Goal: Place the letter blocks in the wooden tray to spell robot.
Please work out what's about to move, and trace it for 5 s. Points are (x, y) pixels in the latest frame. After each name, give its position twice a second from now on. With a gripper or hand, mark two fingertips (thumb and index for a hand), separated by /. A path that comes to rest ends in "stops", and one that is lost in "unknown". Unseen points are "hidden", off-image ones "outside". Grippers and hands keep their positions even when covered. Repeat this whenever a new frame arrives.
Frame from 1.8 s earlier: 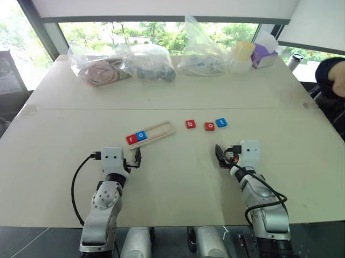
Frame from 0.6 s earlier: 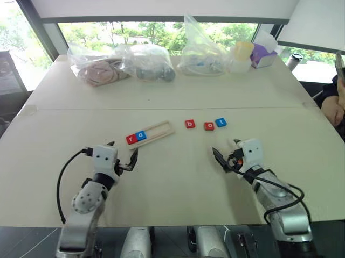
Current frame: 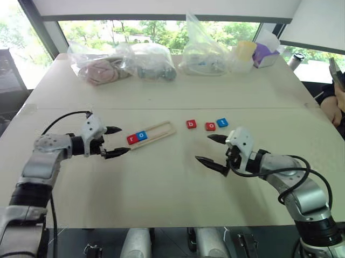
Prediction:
wooden tray: (151, 135) (151, 134) (154, 134) (154, 134) (155, 135) (156, 136) (156, 137) (157, 138) (174, 150) (191, 160) (200, 161)
red letter r block: (132, 139) (133, 139) (135, 138) (135, 138) (137, 139) (139, 141) (140, 141) (142, 141) (156, 151) (171, 158) (180, 158)
blue letter o block: (141, 135) (142, 135) (144, 135) (144, 135) (146, 136) (147, 137) (150, 137) (153, 137) (169, 149) (185, 158) (195, 159)
red letter b block: (191, 124) (191, 124) (194, 125) (194, 125) (194, 125) (194, 126) (194, 127) (195, 127) (199, 127) (204, 128) (206, 129)
red letter o block: (210, 126) (210, 126) (212, 127) (213, 127) (213, 128) (212, 129) (213, 129) (213, 130) (217, 130) (222, 132) (226, 132)
blue letter t block: (222, 123) (223, 123) (225, 123) (225, 124) (225, 124) (224, 126) (224, 126) (224, 126) (230, 127) (235, 128) (238, 129)
left gripper: (122, 130)/(130, 149) (130, 128)/(136, 147) (135, 129)/(140, 147) (137, 131)/(142, 148) (137, 132)/(144, 149) (138, 133)/(145, 150) (139, 134)/(146, 150) (140, 135)/(147, 150) (156, 144)/(159, 162) (172, 150)/(172, 170) (181, 151)/(181, 170)
right gripper: (207, 137)/(195, 156) (209, 140)/(195, 159) (210, 142)/(194, 160) (209, 143)/(194, 162) (209, 144)/(193, 163) (208, 145)/(193, 164) (207, 146)/(192, 165) (206, 146)/(192, 166) (212, 143)/(197, 162) (217, 140)/(201, 159) (217, 139)/(202, 157)
hand on the right: (340, 115)/(336, 126) (338, 77)/(338, 71) (341, 74)/(342, 65) (339, 69)/(342, 60) (336, 69)/(337, 59) (333, 71)/(332, 61) (333, 71)/(330, 61) (334, 71)/(331, 61) (338, 77)/(339, 68) (341, 82)/(343, 74) outside

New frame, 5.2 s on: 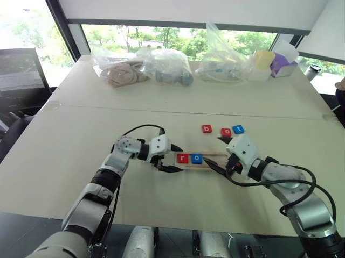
wooden tray: (202, 161) (202, 160) (193, 160) (191, 159) (190, 159) stops
red letter r block: (182, 159) (183, 159) (174, 158) (171, 158) (170, 157) stops
blue letter o block: (197, 159) (197, 158) (188, 157) (185, 157) (184, 156) stops
red letter b block: (206, 129) (206, 129) (196, 127) (194, 126) (194, 126) (190, 126) (209, 124) (233, 148) (234, 159) (234, 159) (231, 158)
red letter o block: (226, 132) (226, 132) (216, 130) (213, 129) hidden (209, 128) stops
blue letter t block: (238, 130) (238, 129) (227, 126) (224, 125) (224, 125) (221, 125) hidden (221, 125) stops
left gripper: (183, 151)/(183, 170) (184, 148)/(185, 170) (166, 150)/(167, 173) (141, 137)/(148, 157) (143, 138)/(154, 159) (143, 137)/(154, 157) (145, 136)/(157, 156) (150, 136)/(161, 156) (152, 133)/(162, 154) stops
right gripper: (217, 138)/(202, 156) (217, 138)/(202, 157) (216, 137)/(201, 156) (211, 125)/(194, 141) (203, 114)/(183, 123) (198, 124)/(181, 126) (215, 124)/(203, 125) (239, 144)/(224, 147) (242, 148)/(222, 159) (238, 148)/(234, 171) (230, 148)/(230, 169)
hand on the left: outside outside (341, 85)/(341, 75) (337, 82)/(336, 73) (337, 82)/(335, 73) (334, 81)/(333, 73) (328, 82)/(334, 74) (326, 82)/(332, 75) stops
hand on the right: outside outside (336, 70)/(337, 60) (333, 68)/(332, 57) (332, 67)/(332, 56) (330, 67)/(329, 55) (331, 67)/(330, 56) (330, 67)/(328, 56) stops

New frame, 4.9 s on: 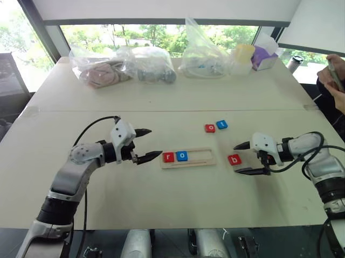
red letter b block: (234, 160) (215, 152) (199, 155) (195, 155) (192, 156) stops
right gripper: (233, 149)/(234, 171) (215, 145)/(215, 160) (199, 148)/(200, 161) (195, 149)/(196, 162) (191, 147)/(195, 165) (191, 139)/(194, 162) (190, 139)/(192, 161) (196, 134)/(192, 152) (208, 125)/(194, 138) (218, 120)/(198, 126) (216, 125)/(196, 128)

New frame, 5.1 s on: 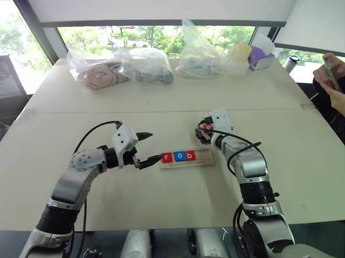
red letter o block: (208, 128) (204, 130) (222, 131) (239, 157) (234, 156) (234, 156) (228, 156) (214, 155) (203, 154) stops
right gripper: (216, 126)/(196, 129) (210, 130)/(199, 132) (227, 130)/(216, 132) (244, 156)/(232, 159) (243, 147)/(219, 156) (238, 144)/(229, 163) (230, 144)/(228, 163) (214, 147)/(214, 162) (203, 149)/(204, 161) (201, 149)/(202, 160) (201, 146)/(202, 159)

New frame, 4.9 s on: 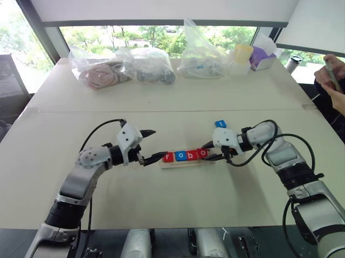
blue letter o block: (181, 156) (182, 155) (182, 154) (181, 153) (181, 153) (181, 153) (181, 153) (180, 153) (175, 154) stops
red letter b block: (191, 155) (193, 156) (192, 153) (191, 152) (191, 152) (192, 152) (192, 152) (190, 152) (185, 153) stops
red letter o block: (202, 153) (203, 156) (204, 152) (204, 150) (205, 150) (203, 150) (202, 149) (200, 150) (195, 152) stops
right gripper: (201, 147)/(202, 159) (200, 140)/(202, 161) (210, 124)/(207, 145) (214, 130)/(210, 151) (212, 134)/(209, 156) (208, 132)/(205, 155) (212, 124)/(208, 147) (211, 127)/(207, 149) (204, 133)/(201, 155) (209, 131)/(205, 154) (223, 113)/(208, 124)
hand on the left: (322, 84)/(330, 77) (323, 85)/(330, 77) (323, 85)/(330, 77) (321, 84)/(329, 77) (322, 84)/(328, 76) (328, 84)/(327, 75) (330, 83)/(327, 74) (329, 82)/(326, 74) (329, 83)/(327, 74) (330, 84)/(328, 75) (325, 82)/(325, 73)

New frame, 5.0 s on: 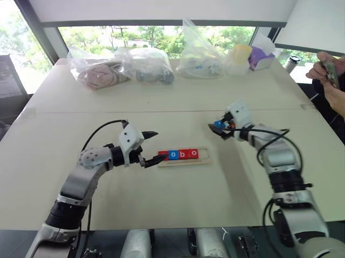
blue letter t block: (220, 125) (225, 137) (230, 150) (233, 157) (234, 157) (234, 157) (232, 157) (218, 154) (207, 153) stops
right gripper: (223, 113)/(208, 124) (229, 130)/(215, 137) (235, 147)/(223, 150) (238, 154)/(225, 158) (236, 145)/(223, 162) (235, 146)/(233, 165) (232, 150)/(231, 163) (217, 149)/(217, 160) (205, 147)/(207, 158) stops
hand on the left: (325, 82)/(325, 73) (325, 85)/(323, 75) (326, 88)/(321, 76) (325, 88)/(318, 75) (329, 87)/(320, 74) stops
hand on the right: (322, 67)/(319, 56) (322, 70)/(321, 60) (321, 72)/(323, 64) (320, 73)/(324, 65) (324, 72)/(327, 64) stops

